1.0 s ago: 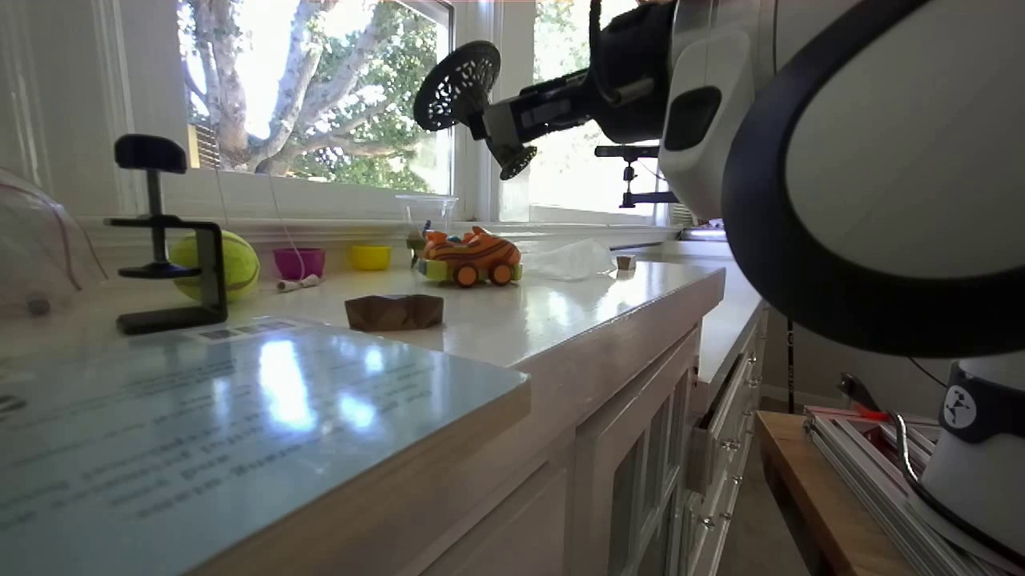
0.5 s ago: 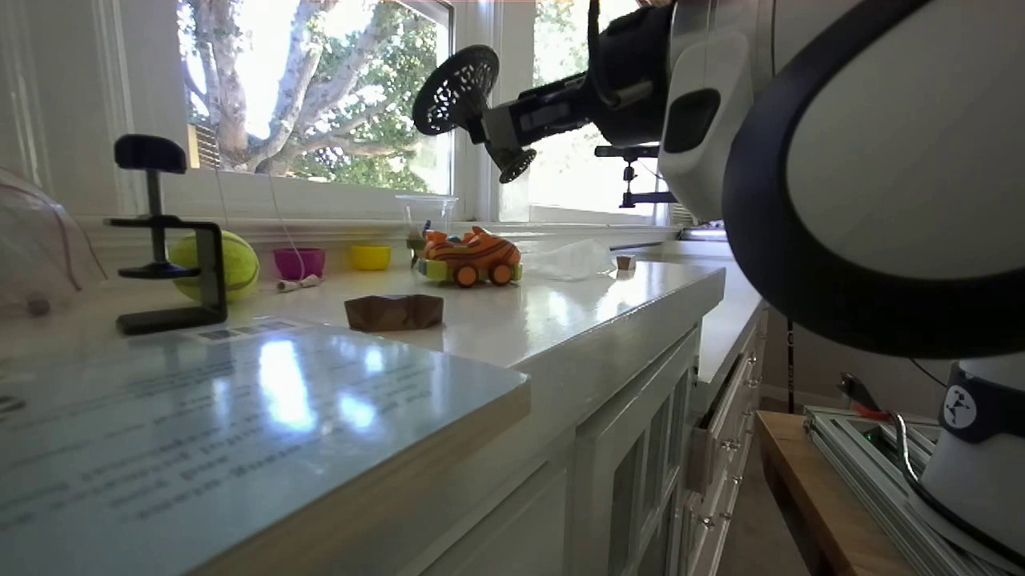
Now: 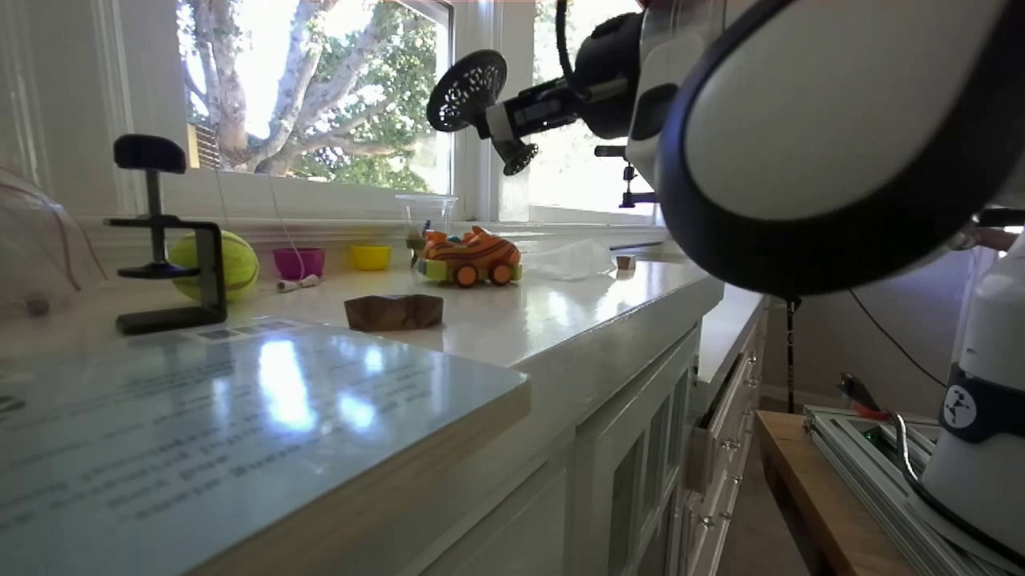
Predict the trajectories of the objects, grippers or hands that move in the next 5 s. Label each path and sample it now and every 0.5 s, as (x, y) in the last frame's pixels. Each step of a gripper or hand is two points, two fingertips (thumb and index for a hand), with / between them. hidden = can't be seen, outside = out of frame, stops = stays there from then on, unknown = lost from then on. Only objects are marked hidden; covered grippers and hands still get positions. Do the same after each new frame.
dark perforated metal goblet: (477, 107) (487, 114) (489, 128) (485, 154) (474, 179) (461, 191) (439, 202) (433, 222) (435, 248) stops
human hand: (961, 234)/(951, 243) (941, 232)/(929, 239) (934, 232)/(921, 240) (959, 245)/(947, 261) (974, 246)/(959, 264) (970, 250)/(953, 269) (970, 253)/(951, 272) (966, 259)/(948, 279) (964, 261)/(945, 280) (972, 254)/(954, 273) (983, 247)/(966, 266)
gripper: (480, 128)/(498, 122) (503, 122)/(520, 117) (489, 143)/(504, 138) (485, 167)/(501, 162) (475, 194)/(491, 189) (463, 206)/(479, 202) (443, 217)/(460, 214) (437, 235)/(454, 233) (441, 261)/(458, 259) stops

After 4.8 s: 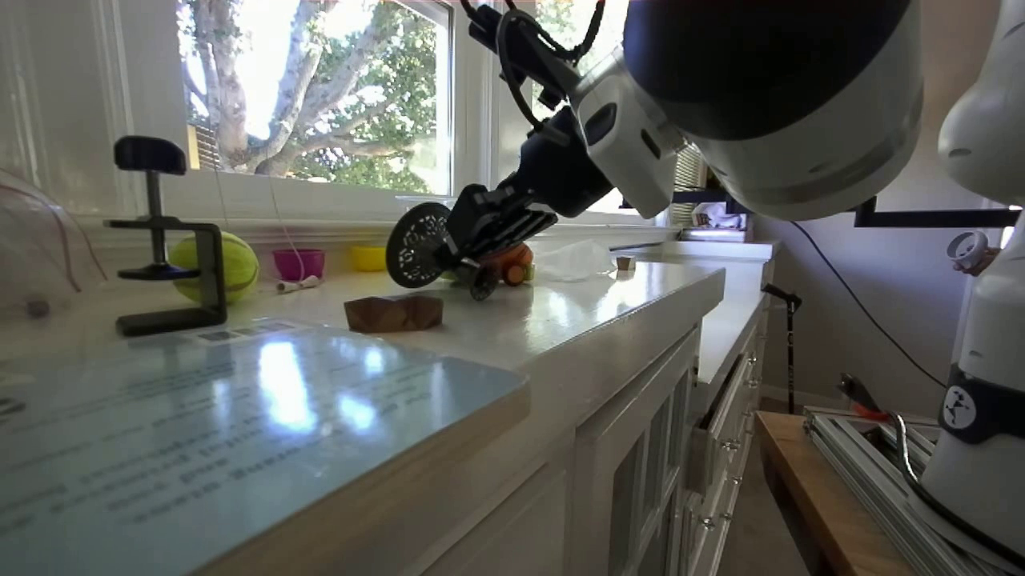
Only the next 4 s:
human hand: (980, 250)/(963, 269) (987, 242)/(972, 262) (992, 231)/(981, 244) (993, 205)/(983, 218) (988, 179)/(975, 193) outside outside outside outside
gripper: (442, 263)/(458, 262) (438, 262)/(464, 260) (428, 249)/(479, 243) (410, 215)/(454, 189) (369, 182)/(398, 136) (366, 153)/(360, 96) (429, 117)/(385, 63) (484, 134)/(411, 84) (486, 140)/(409, 90)

